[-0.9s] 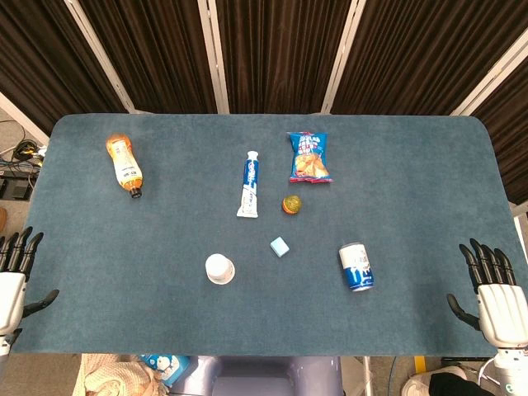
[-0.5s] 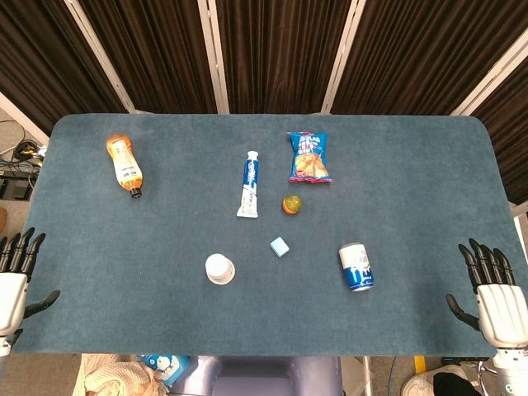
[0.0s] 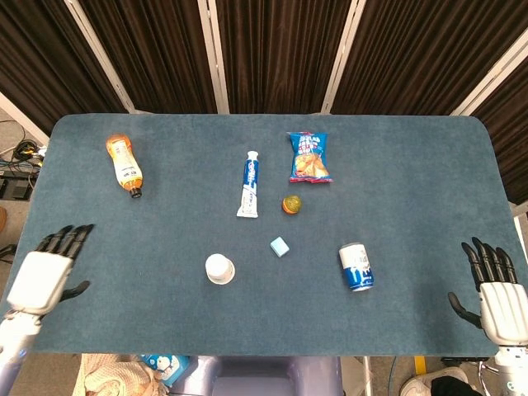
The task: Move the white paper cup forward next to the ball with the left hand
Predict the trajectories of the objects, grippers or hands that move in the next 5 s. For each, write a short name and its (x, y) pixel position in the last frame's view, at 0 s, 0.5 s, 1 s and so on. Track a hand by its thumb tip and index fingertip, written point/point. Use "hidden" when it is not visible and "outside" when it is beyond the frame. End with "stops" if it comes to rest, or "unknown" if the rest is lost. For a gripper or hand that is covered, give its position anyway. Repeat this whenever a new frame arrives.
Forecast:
white paper cup: (219, 269) (219, 269) (219, 269) (219, 269) (222, 268) (232, 254) (252, 238) (276, 240) (283, 244) (280, 245) (279, 244)
left robot hand: (88, 283)/(92, 224) (151, 263)/(175, 213) (180, 269)/(206, 225) (202, 275)/(229, 236) (210, 276)/(232, 245) (223, 264)/(241, 235) (245, 249)/(263, 219) (269, 250)/(288, 222) (277, 254)/(297, 226) (270, 255)/(292, 220) (213, 249)/(230, 204)
right robot hand: (450, 294)/(463, 243) (456, 293)/(471, 243) (459, 292)/(475, 243) (460, 292)/(478, 242) (461, 292)/(479, 242) (462, 292)/(481, 241) stops

